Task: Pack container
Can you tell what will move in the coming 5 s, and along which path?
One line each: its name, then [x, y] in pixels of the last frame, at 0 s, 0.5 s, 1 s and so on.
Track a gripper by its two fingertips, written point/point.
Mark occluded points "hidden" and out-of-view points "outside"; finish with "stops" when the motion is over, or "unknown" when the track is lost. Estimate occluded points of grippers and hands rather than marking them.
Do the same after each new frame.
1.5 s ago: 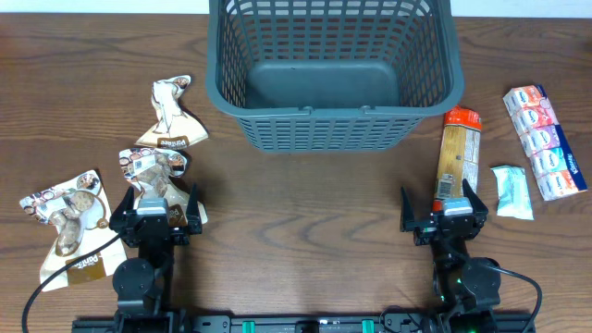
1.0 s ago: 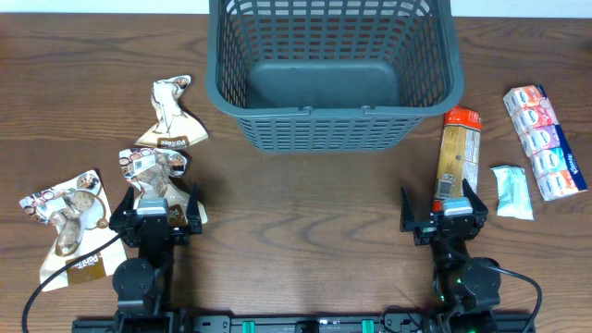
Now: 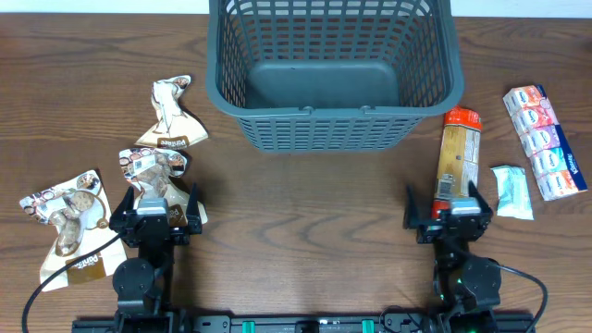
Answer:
orange spaghetti packet: [457, 169] [457, 169] [457, 169] [457, 169] [457, 169] [456, 170] [454, 170] [474, 148] [512, 70] [409, 38] [343, 46]
right gripper: [409, 186]/[472, 182] [447, 158]/[478, 169] [486, 130]/[485, 155] [487, 119]/[474, 150] [462, 120]/[452, 150] [443, 122]/[436, 151] [451, 131]/[446, 154] [480, 113]/[474, 134] [518, 47]/[511, 67] [418, 23]/[412, 42] [347, 35]/[340, 50]

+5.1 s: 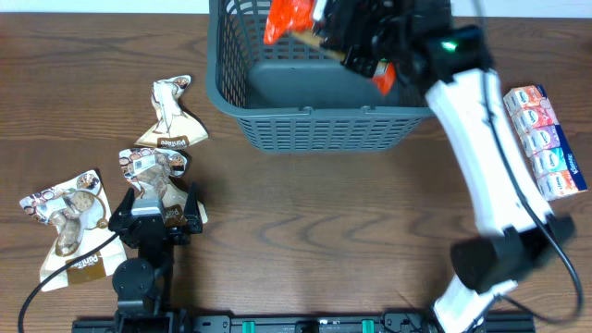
orange spaghetti packet: [331, 50] [332, 72] [333, 93] [334, 115] stops
multicolour tissue multipack: [545, 142] [545, 142] [545, 142] [545, 142] [545, 142] [542, 142] [539, 143] [537, 131] [494, 113] [424, 98] [354, 83]
right gripper: [335, 39]/[327, 54] [401, 39]/[400, 64] [468, 39]/[472, 73] [535, 39]/[544, 83] [564, 98]/[562, 122] [549, 108]/[541, 135] [540, 125]/[530, 147] [537, 122]/[527, 139] [497, 107]/[487, 123] [430, 93]/[423, 110] [364, 79]/[359, 97]

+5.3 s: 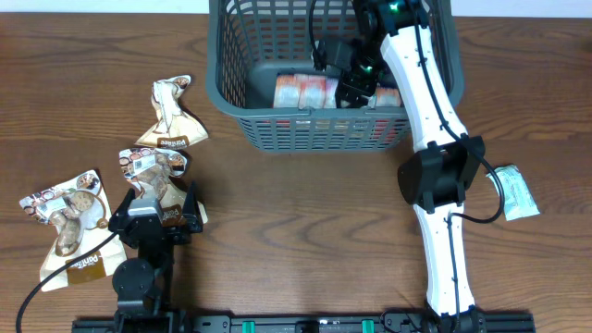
small teal packet: [513, 192] [513, 192] [513, 192] [513, 192] [513, 192] [513, 192] [513, 192] [513, 192] [513, 190] [523, 112] [479, 34]
right gripper: [346, 85]/[340, 104] [447, 66]/[457, 95] [527, 70]/[541, 101] [500, 121]/[491, 151] [491, 156]/[485, 190] [494, 158]/[492, 190] [496, 157]/[495, 186] [503, 162]/[499, 188] [508, 170]/[504, 190] [520, 99]/[519, 120] [481, 24]/[487, 46]

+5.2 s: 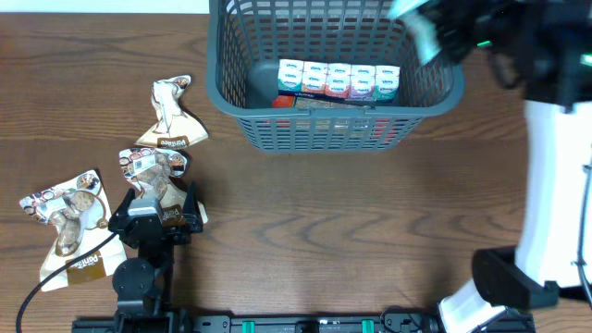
small teal packet: [415, 26] [319, 75] [319, 121] stops
beige snack pouch: [162, 196] [162, 196] [162, 196] [162, 196] [162, 196] [162, 196] [162, 196] [163, 196] [148, 169] [121, 49] [252, 33]
left gripper: [130, 188]/[193, 182] [130, 188]/[193, 182] [130, 188]/[193, 182] [140, 161]/[179, 174] [151, 131]/[163, 164] [162, 129]/[166, 164] [180, 165]/[183, 193] [178, 170]/[180, 188] [165, 154]/[167, 171] [145, 67]/[151, 85] [261, 17]/[266, 31]
right gripper: [424, 13]/[433, 35] [326, 67]/[322, 85] [323, 93]/[316, 108] [401, 79]/[391, 101] [490, 62]/[478, 91] [489, 84]/[477, 114] [483, 92]/[469, 120] [474, 91]/[459, 122] stops

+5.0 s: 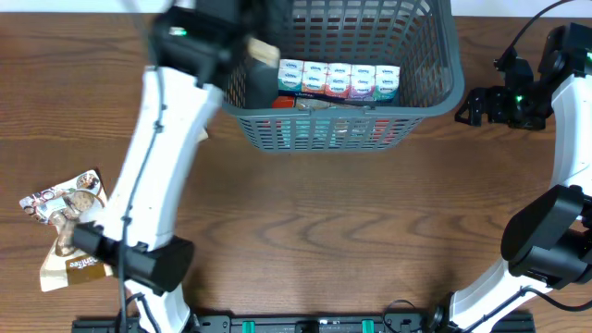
beige snack pouch: [261, 32] [321, 51] [309, 87] [307, 83] stops
crumpled beige snack pouch: [172, 115] [172, 115] [172, 115] [172, 115] [172, 115] [172, 115] [168, 102] [159, 71] [149, 39] [213, 28] [347, 52]
left gripper: [268, 14]/[274, 28] [324, 45]/[332, 54] [317, 71]/[328, 82] [272, 13]/[286, 44] [160, 23]/[161, 61] [169, 55]/[172, 84] [182, 60]/[184, 86] [169, 42]/[171, 65] [156, 25]/[158, 45] [209, 29]/[213, 45] [329, 64]/[336, 74]

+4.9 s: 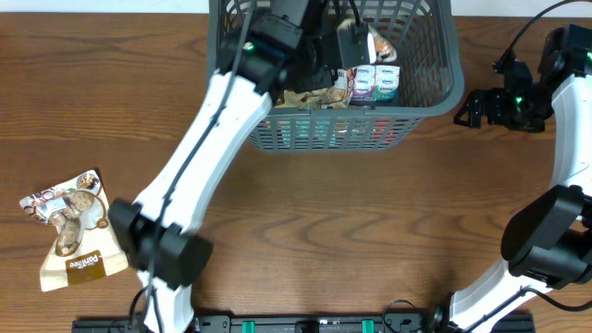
beige snack pouch: [307, 83] [299, 81] stops
crumpled beige snack pouch: [352, 44] [329, 81] [319, 97] stops
beige snack pouch: [74, 231] [74, 231] [74, 231] [74, 231] [74, 231] [74, 231] [74, 231] [74, 231] [75, 226] [91, 180] [130, 56]
left gripper: [331, 60]/[339, 70] [318, 82]/[327, 89] [236, 91]/[251, 108] [95, 91]/[117, 126] [11, 125]/[40, 164] [61, 173]/[81, 203] [74, 179]/[89, 208] [80, 181]/[91, 209] [86, 185]/[95, 208] [89, 162]/[96, 177] [128, 35]/[130, 52]

